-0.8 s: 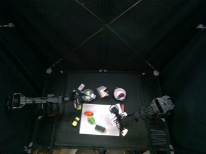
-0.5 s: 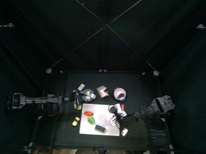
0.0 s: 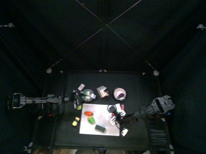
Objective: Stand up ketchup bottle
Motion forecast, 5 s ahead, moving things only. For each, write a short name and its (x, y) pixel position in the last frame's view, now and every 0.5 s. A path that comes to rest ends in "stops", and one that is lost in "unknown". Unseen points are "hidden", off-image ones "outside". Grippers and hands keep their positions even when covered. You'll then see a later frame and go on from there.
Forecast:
red ketchup bottle: (113, 115) (112, 115) (110, 112) (107, 110) (105, 107) (104, 105) stops
robot's left gripper: (85, 99) (85, 99) (85, 99) (85, 99) (86, 101) (91, 102) (98, 102) (100, 104) stops
robot's right gripper: (114, 116) (113, 115) (109, 113) (107, 110) (105, 107) (105, 106) (105, 105) (105, 105) (105, 105) (105, 106) (106, 107)

